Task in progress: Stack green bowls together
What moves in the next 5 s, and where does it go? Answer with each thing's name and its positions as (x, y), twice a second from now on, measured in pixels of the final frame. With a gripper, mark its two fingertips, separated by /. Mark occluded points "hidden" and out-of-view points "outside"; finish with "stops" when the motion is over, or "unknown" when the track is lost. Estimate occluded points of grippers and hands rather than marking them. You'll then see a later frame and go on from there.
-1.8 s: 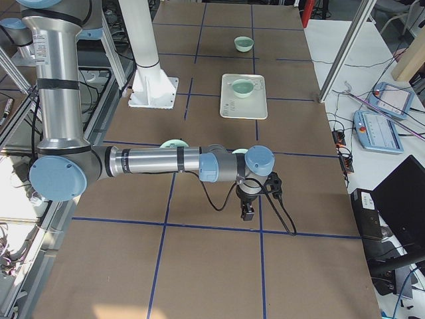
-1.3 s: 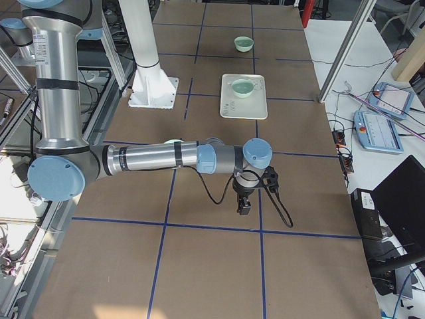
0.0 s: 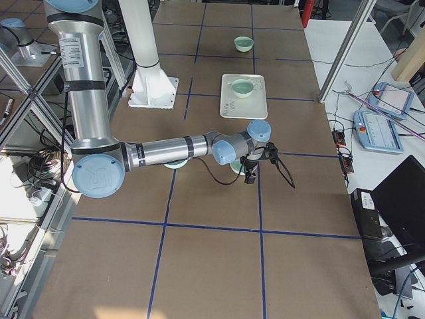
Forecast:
light green bowl: (244, 161) (244, 161) (244, 161) (246, 151) (250, 129) (248, 110) (245, 90) (244, 83) stops
left gripper: (250, 184)/(250, 179) (247, 182)/(247, 176) (244, 179)/(244, 174) (245, 166)/(245, 162) (249, 143)/(249, 139) (244, 121)/(245, 118) (239, 99)/(240, 97) (236, 91)/(238, 89) stops

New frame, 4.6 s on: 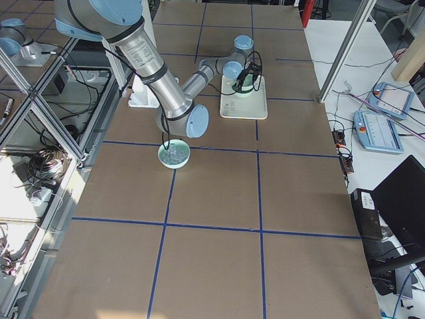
light green bowl: (244, 44) (244, 44) (244, 44) (244, 44) (244, 44) (244, 44) (244, 43) (244, 51) (244, 64) (243, 74) (242, 79)
left gripper: (235, 92)/(239, 89) (236, 93)/(240, 90) (238, 93)/(241, 90) (239, 96)/(241, 93) (239, 102)/(241, 99) (239, 108)/(241, 105) (239, 110)/(241, 107) (239, 114)/(241, 111) (240, 122)/(241, 118) (240, 127)/(241, 123) (239, 128)/(240, 124)
right gripper: outside outside outside (244, 18)/(244, 16) (244, 29)/(244, 27) (243, 39)/(243, 37) (244, 41)/(244, 39) (244, 48)/(244, 46) (243, 60)/(243, 58) (241, 70)/(241, 68) (239, 73)/(238, 71)

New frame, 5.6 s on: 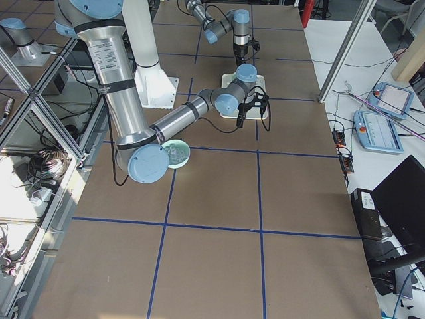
left gripper: (239, 128)/(240, 124) (239, 128)/(240, 124) (241, 133)/(242, 129) (247, 149)/(247, 145) (253, 165)/(253, 161) (249, 188)/(249, 184) (245, 210)/(245, 206) (246, 211)/(246, 207) (246, 212)/(246, 208) (244, 215)/(244, 212) (241, 220)/(241, 217)
right gripper: (239, 74)/(238, 72) (240, 76)/(239, 73) (242, 70)/(240, 66) (245, 49)/(244, 46) (248, 28)/(248, 26) outside outside outside outside outside outside

